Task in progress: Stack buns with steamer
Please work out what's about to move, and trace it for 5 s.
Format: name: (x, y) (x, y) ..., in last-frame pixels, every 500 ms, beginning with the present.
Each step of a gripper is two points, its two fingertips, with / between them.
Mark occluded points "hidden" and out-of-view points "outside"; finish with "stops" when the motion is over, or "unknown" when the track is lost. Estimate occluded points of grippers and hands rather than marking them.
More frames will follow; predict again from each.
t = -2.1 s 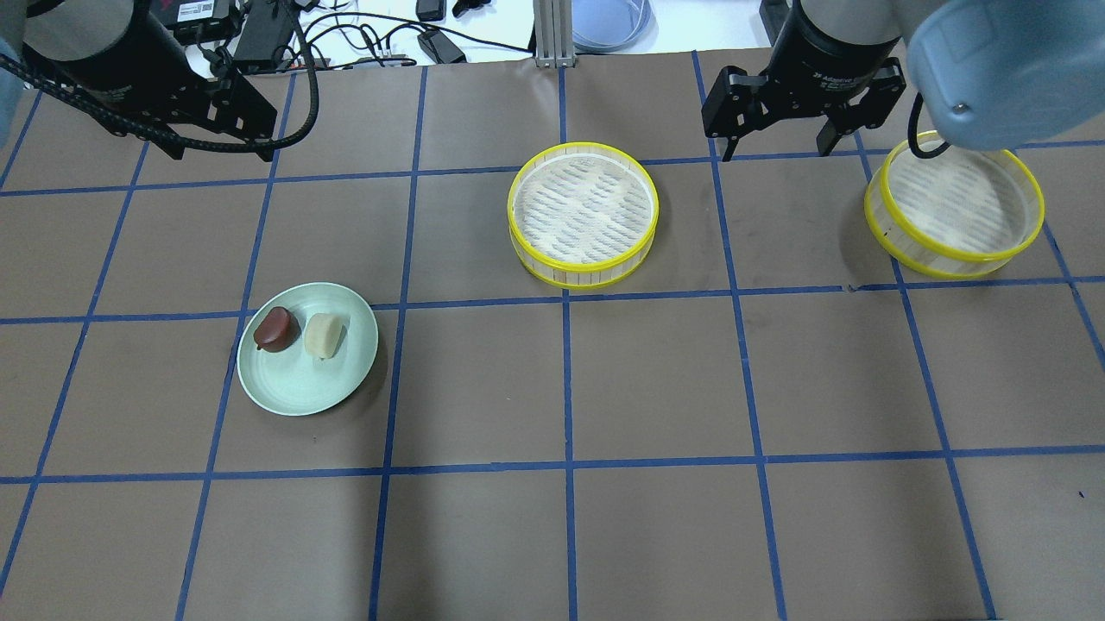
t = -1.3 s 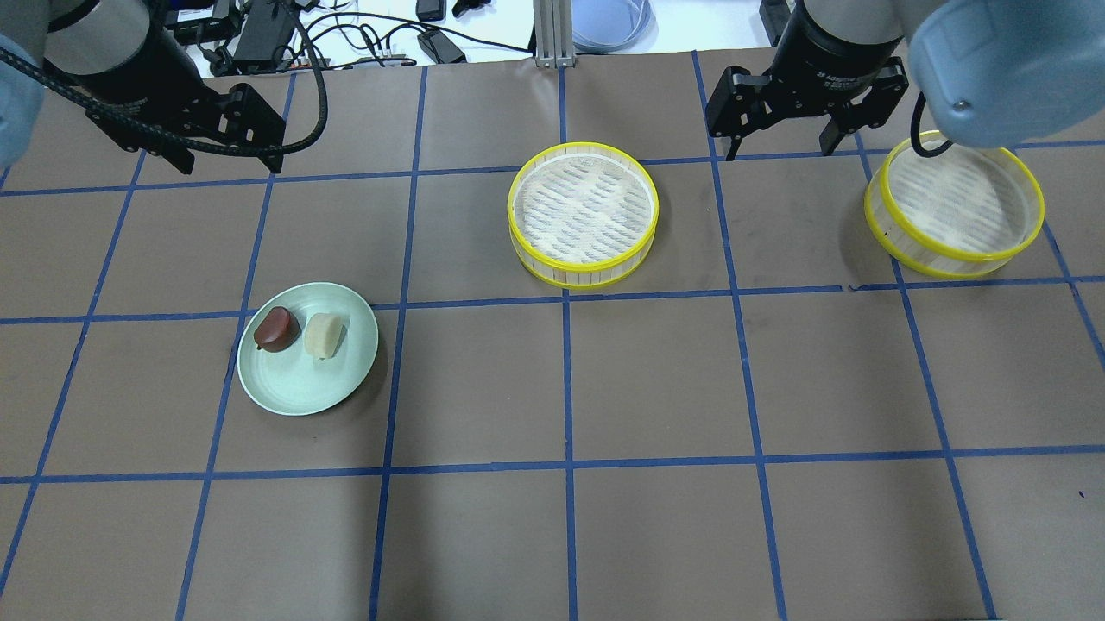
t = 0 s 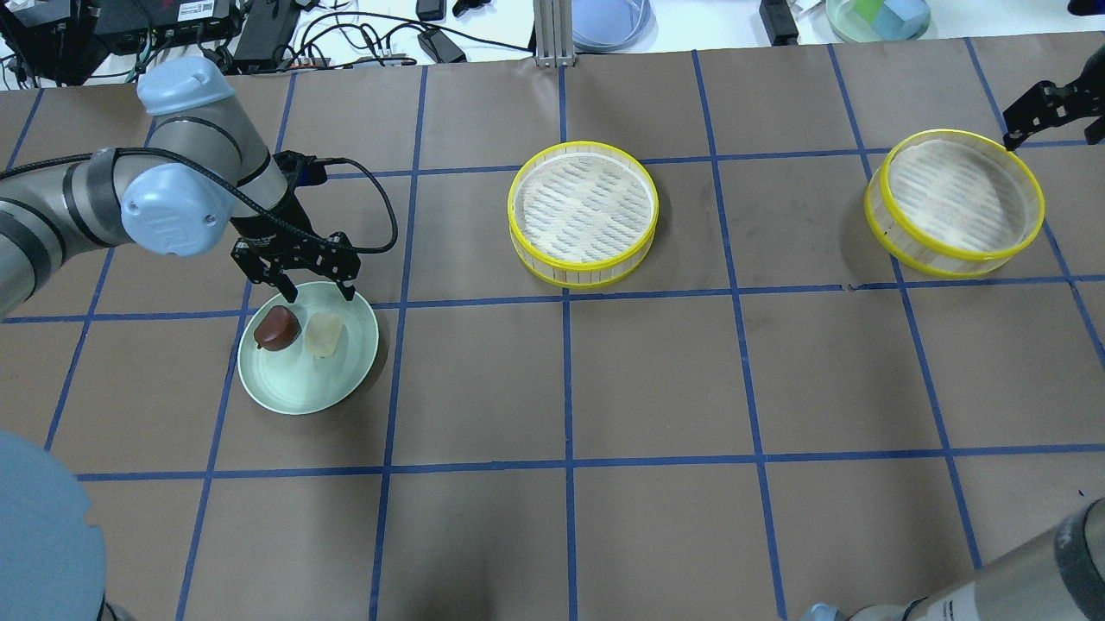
white bun: (323, 335) (323, 335) (322, 326) (321, 312) (382, 256) (481, 184) (532, 207) (537, 205) stops
yellow-rimmed steamer basket: (955, 204) (955, 204) (955, 204) (955, 204) (962, 207) (975, 212) (957, 189) (905, 168) (838, 157) (746, 157) (651, 159)
robot's left gripper: (295, 299)/(351, 296) (314, 321)/(360, 319) (325, 327)/(349, 326) (325, 290)/(331, 289) (375, 197)/(380, 195) (478, 166)/(480, 163) (527, 196)/(529, 193) (519, 196)/(541, 170) (481, 180)/(523, 136) (338, 183)/(397, 161) (242, 223)/(308, 224)
robot's right gripper: (1010, 145)/(1085, 141) (1019, 178)/(1086, 173) (1015, 200)/(1078, 195) (1015, 211)/(1047, 208) (1029, 213)/(1036, 212) (1045, 200)/(1051, 199) (1032, 180)/(1038, 179) (984, 159)/(991, 159) (921, 154)/(928, 154) (802, 163)/(809, 163) (700, 175)/(707, 176)

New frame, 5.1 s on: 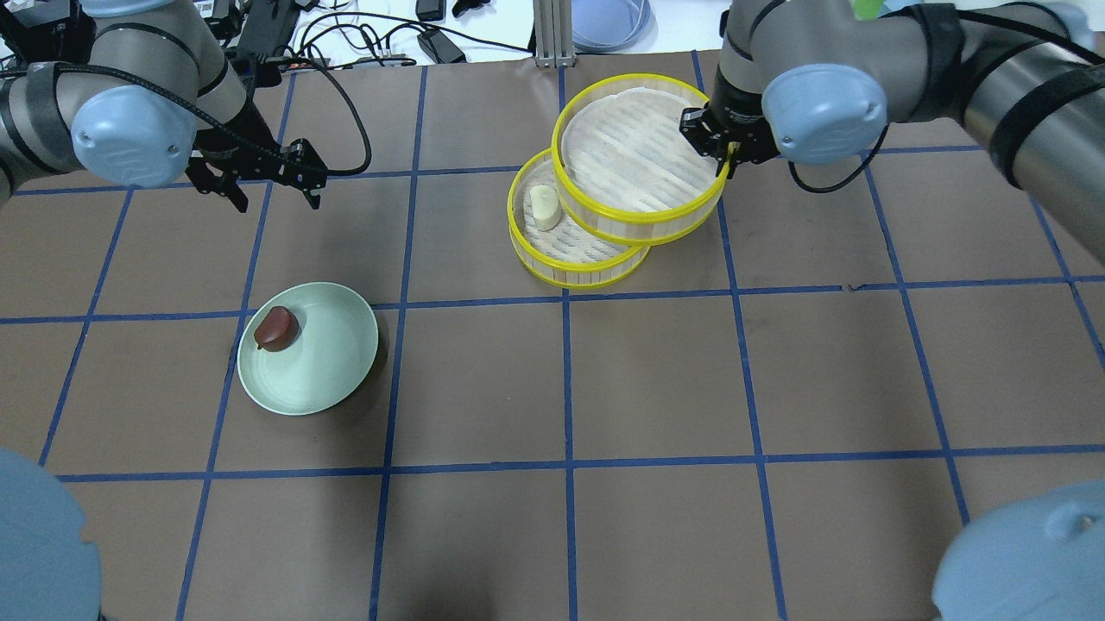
brown bun: (276, 330) (276, 330) (276, 330) (276, 330) (276, 330) (276, 330) (277, 327) (266, 304) (249, 258) (250, 236) (293, 226)
yellow-rimmed steamer basket: (639, 159) (615, 169) (591, 179) (579, 186) stops
robot's left gripper: (241, 232)/(307, 235) (259, 296)/(315, 306) (263, 305)/(313, 319) (256, 311)/(303, 323) (252, 311)/(302, 322) (265, 329)/(308, 335) (275, 327)/(287, 329) (267, 303)/(276, 303) (241, 254)/(248, 254) (249, 234)/(257, 233) (301, 220)/(308, 219)
robot's right gripper: (692, 177)/(699, 179) (650, 199)/(656, 201) (653, 204)/(659, 205) (654, 210)/(660, 211) (654, 213)/(660, 215) (653, 212)/(659, 213) (653, 209)/(659, 211) (655, 205)/(660, 206) (655, 209)/(661, 210) (652, 212)/(662, 215) (644, 209)/(666, 215)

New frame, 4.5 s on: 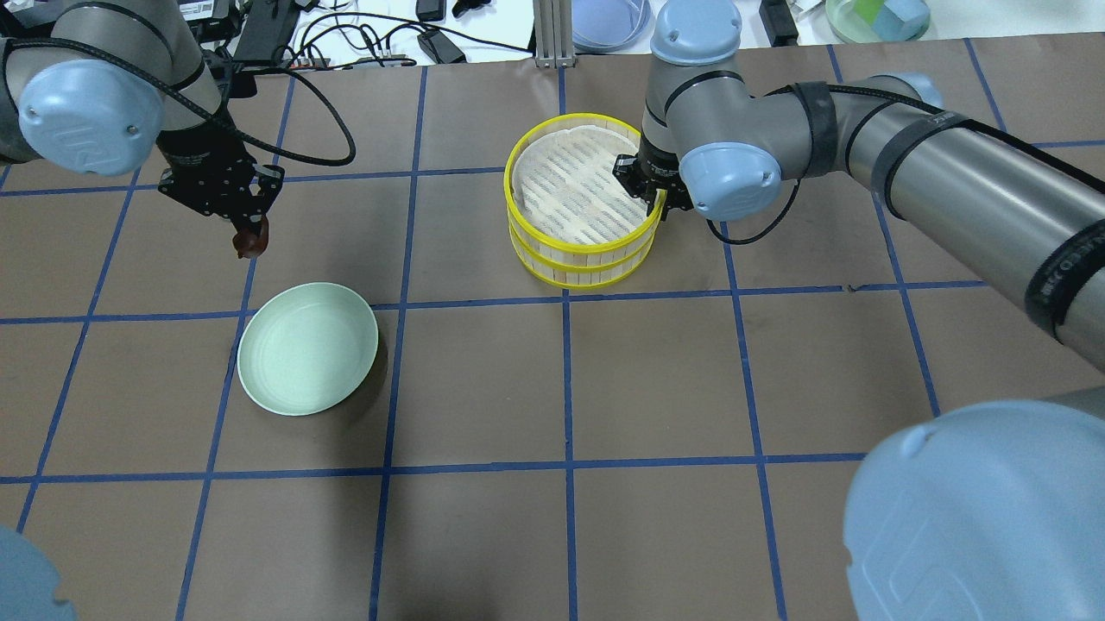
brown bun: (250, 236) (293, 226) (336, 215) (375, 194) (426, 177) (487, 166) (543, 154) (556, 149) (575, 171) stops
robot's left gripper: (249, 234)/(257, 233) (301, 220)/(308, 219) (333, 210)/(340, 207) (376, 189)/(382, 185) (437, 161)/(441, 155) (509, 150)/(512, 143) (539, 159)/(545, 149) (528, 179)/(560, 122) (505, 172)/(545, 117) (384, 164)/(446, 140) (253, 175)/(332, 167)
robot's right gripper: (652, 212)/(662, 215) (644, 209)/(666, 215) (636, 199)/(671, 209) (634, 165)/(686, 179) (682, 139)/(761, 150) (730, 153)/(825, 155) (745, 148)/(836, 151) (743, 149)/(834, 151) (742, 147)/(833, 150) (748, 144)/(841, 147) (731, 161)/(823, 158)

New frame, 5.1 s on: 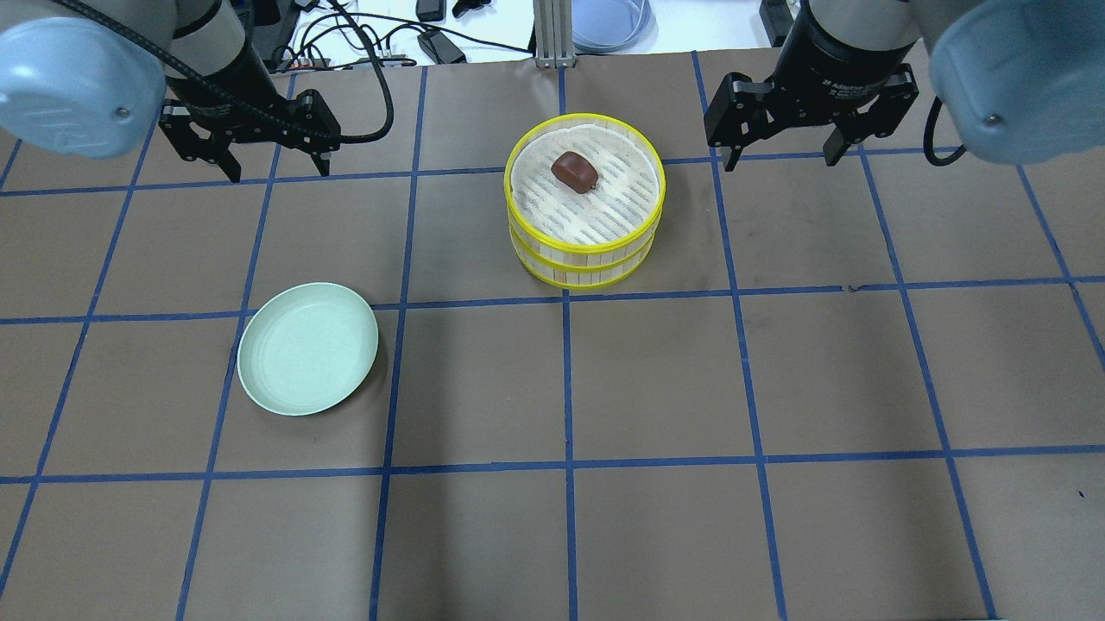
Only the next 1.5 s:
robot's left gripper: (246, 177)/(326, 170) (228, 195)/(317, 185) (225, 206)/(314, 195) (227, 212)/(316, 201)

